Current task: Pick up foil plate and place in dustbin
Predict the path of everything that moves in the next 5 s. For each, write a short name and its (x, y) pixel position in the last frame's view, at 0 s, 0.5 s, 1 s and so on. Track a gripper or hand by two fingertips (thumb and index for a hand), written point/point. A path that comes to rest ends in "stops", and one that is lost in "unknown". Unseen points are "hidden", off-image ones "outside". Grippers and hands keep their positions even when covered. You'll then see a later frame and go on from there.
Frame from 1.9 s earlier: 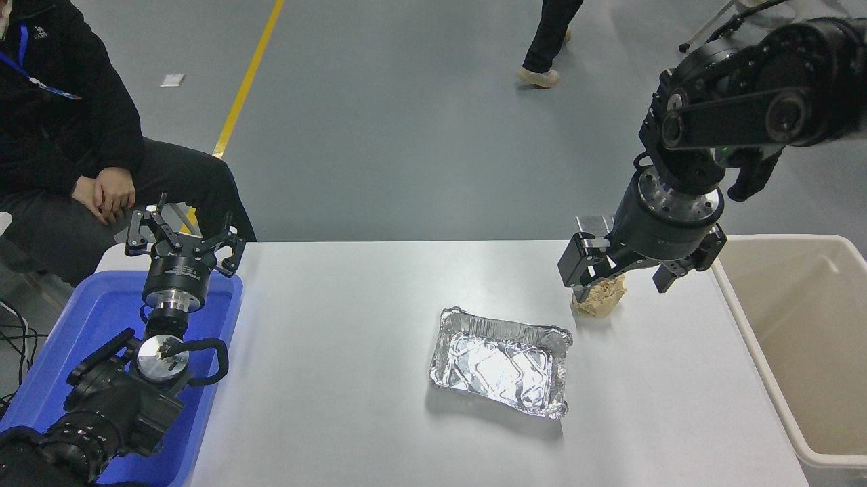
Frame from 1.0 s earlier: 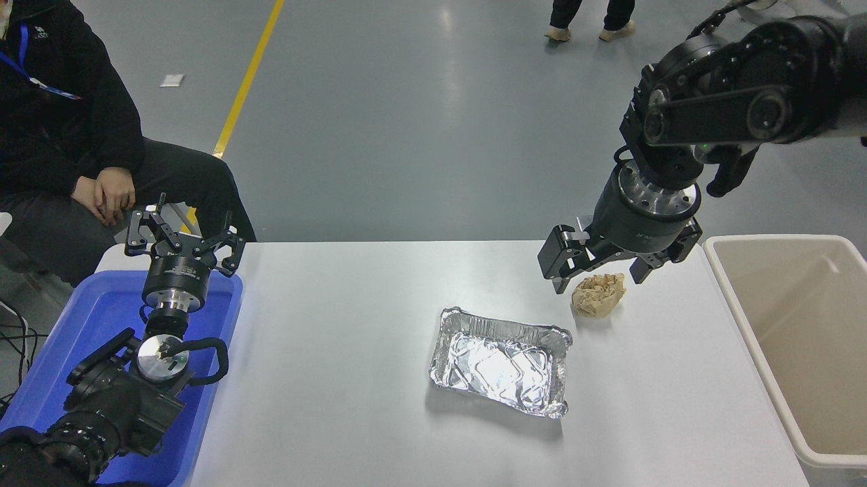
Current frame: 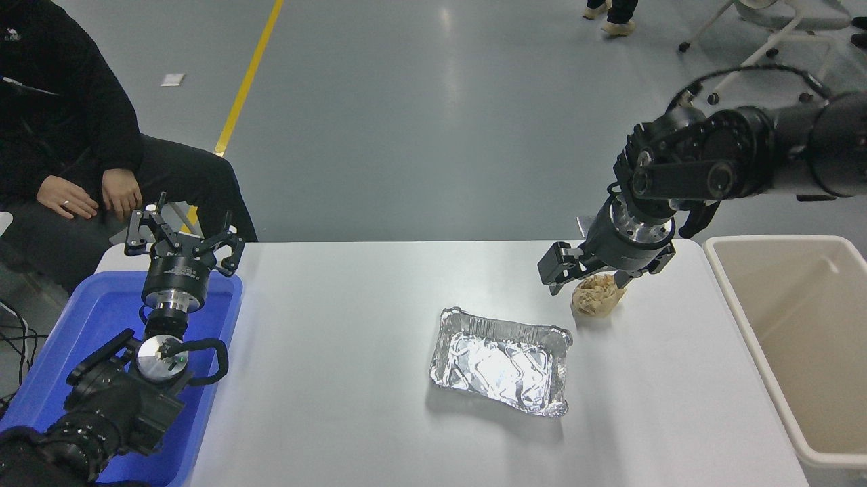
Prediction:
aluminium foil tray: (500, 361) (500, 361) (500, 361) (500, 361) (500, 361) (500, 361) (500, 364) (515, 348) (554, 305) (596, 272) (656, 209)
human hand on the left: (85, 195)/(98, 208) (73, 188)/(86, 201) (80, 192)/(68, 210) (89, 196)/(100, 210) stops
human hand on the right: (107, 204)/(119, 218) (89, 197)/(106, 215) (86, 195)/(103, 209) (104, 204)/(118, 223) (91, 207)/(99, 222) stops
robot's right gripper: (558, 287)/(620, 282) (567, 315)/(624, 314) (557, 342)/(610, 345) (538, 353)/(590, 358) (537, 365)/(587, 371) (542, 372)/(569, 375) (559, 373)/(559, 373) (566, 360)/(566, 360) (622, 300)/(622, 300) (675, 260)/(675, 260) (729, 212)/(729, 212)

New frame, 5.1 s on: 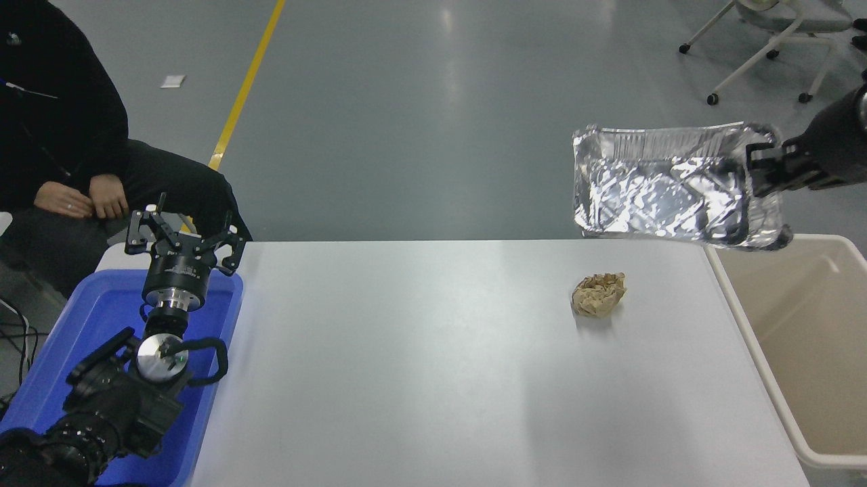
aluminium foil tray: (676, 185) (807, 93) (858, 101) (858, 220) (837, 315) (811, 335) hidden hidden hidden hidden hidden
human hand on the right: (93, 204)/(103, 218) (92, 204)/(100, 219) (91, 203)/(99, 215) (92, 205)/(99, 217) (93, 206)/(102, 221) (93, 206)/(102, 222) (93, 204)/(102, 222) (85, 189)/(88, 207) outside outside outside
robot's right gripper: (752, 195)/(752, 195) outside outside outside outside outside (863, 335)/outside (823, 221)/(841, 273) (776, 133)/(806, 180) (701, 136)/(752, 165) (645, 181)/(707, 190)

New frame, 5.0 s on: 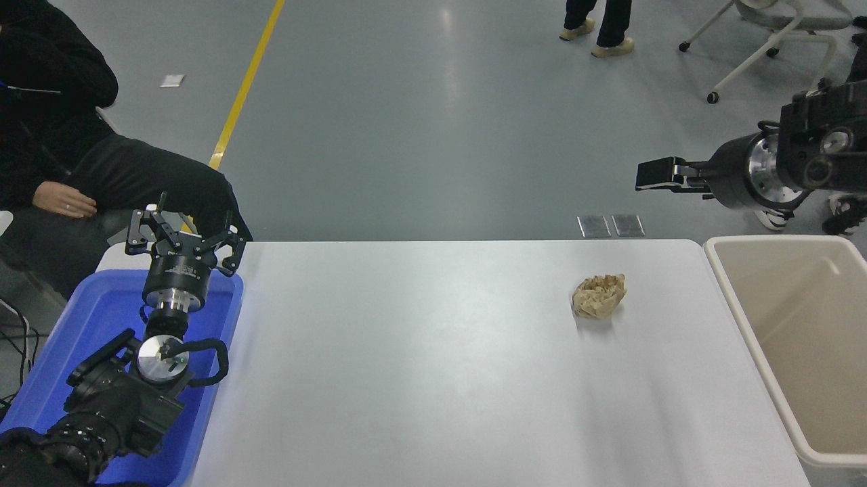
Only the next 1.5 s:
robot's right gripper: (644, 181)/(706, 191) (593, 246)/(657, 240) (556, 274)/(624, 266) (558, 259)/(627, 257)

